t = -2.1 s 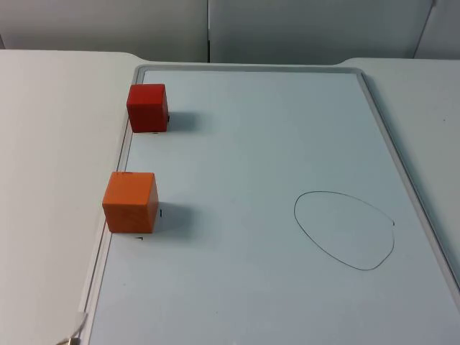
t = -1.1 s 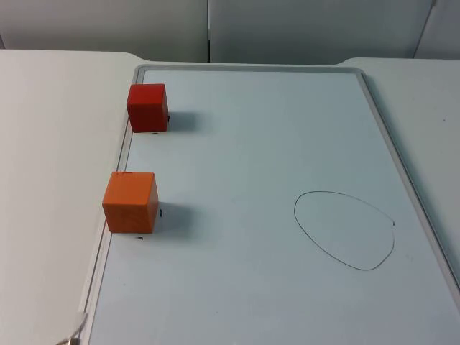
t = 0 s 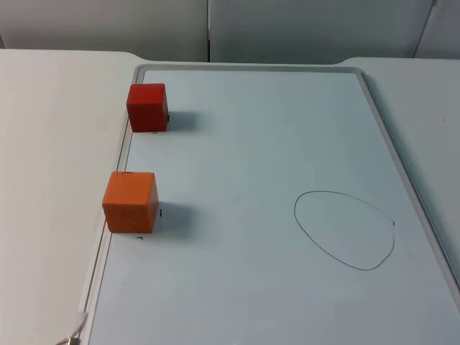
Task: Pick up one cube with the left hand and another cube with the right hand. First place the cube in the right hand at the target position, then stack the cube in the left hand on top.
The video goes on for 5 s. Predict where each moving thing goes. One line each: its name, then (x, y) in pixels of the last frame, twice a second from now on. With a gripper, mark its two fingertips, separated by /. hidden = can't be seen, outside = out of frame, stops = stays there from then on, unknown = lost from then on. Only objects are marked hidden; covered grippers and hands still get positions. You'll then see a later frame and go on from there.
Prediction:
robot's left gripper: outside (118, 12)/(178, 8) (126, 82)/(181, 78) (121, 90)/(176, 89) (123, 105)/(176, 104) (135, 109)/(164, 108) (116, 16)/(150, 16) outside outside outside outside

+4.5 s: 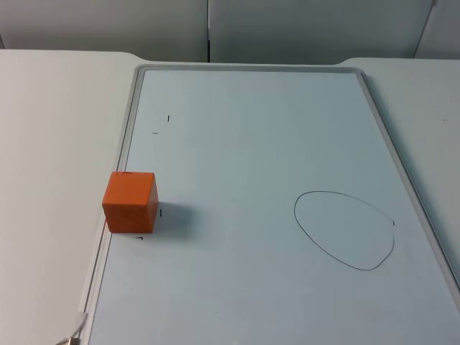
orange cube: (131, 202) (131, 202) (131, 202) (131, 202) (131, 202) (131, 202) (135, 204) (151, 132) hidden (418, 83) (394, 137)
robot's right gripper: outside outside outside (172, 0)/outside (113, 177)/(138, 130) (116, 217)/(139, 169) (118, 214)/(131, 187) (135, 157)/(150, 130) outside (392, 45)/(424, 31) (373, 133)/(407, 123)

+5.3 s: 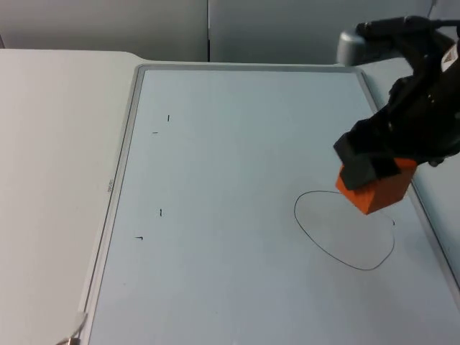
orange cube: (376, 177) (352, 200) (358, 201) (364, 200) (360, 207) (357, 212) (356, 216) stops
robot's left gripper: outside outside outside outside outside outside outside outside outside outside (30, 9)/(73, 19)
robot's right gripper: (345, 180)/(377, 170) (332, 217)/(364, 205) (342, 199)/(374, 190) (341, 200)/(373, 191) (341, 208)/(373, 199) (333, 213)/(365, 202) (332, 223)/(364, 213) (326, 224)/(377, 208) (357, 12)/(426, 2) outside outside

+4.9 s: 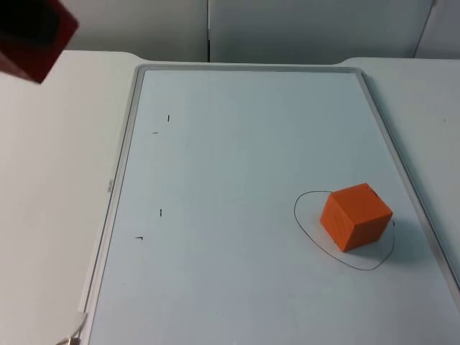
red cube: (29, 34) (160, 83) (290, 132) (370, 162) (369, 171) (366, 181) (368, 181) (368, 184) stops
robot's left gripper: outside/(42, 35) (265, 37)/(306, 53) (350, 116)/(384, 135) (365, 157)/(393, 184) (362, 157)/(389, 184) (357, 172)/(384, 198) (358, 172)/(385, 198) (358, 172)/(386, 198) (357, 176)/(385, 202) (352, 172)/(392, 208) (369, 98)/(419, 136)

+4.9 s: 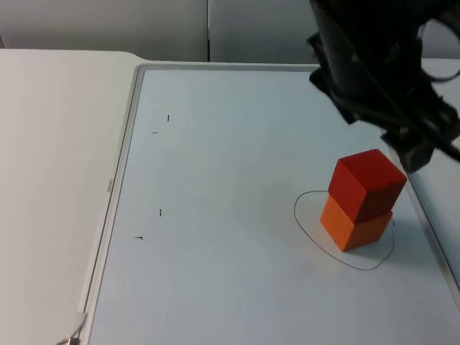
robot's left gripper: (364, 124)/(412, 162) outside outside outside outside stops

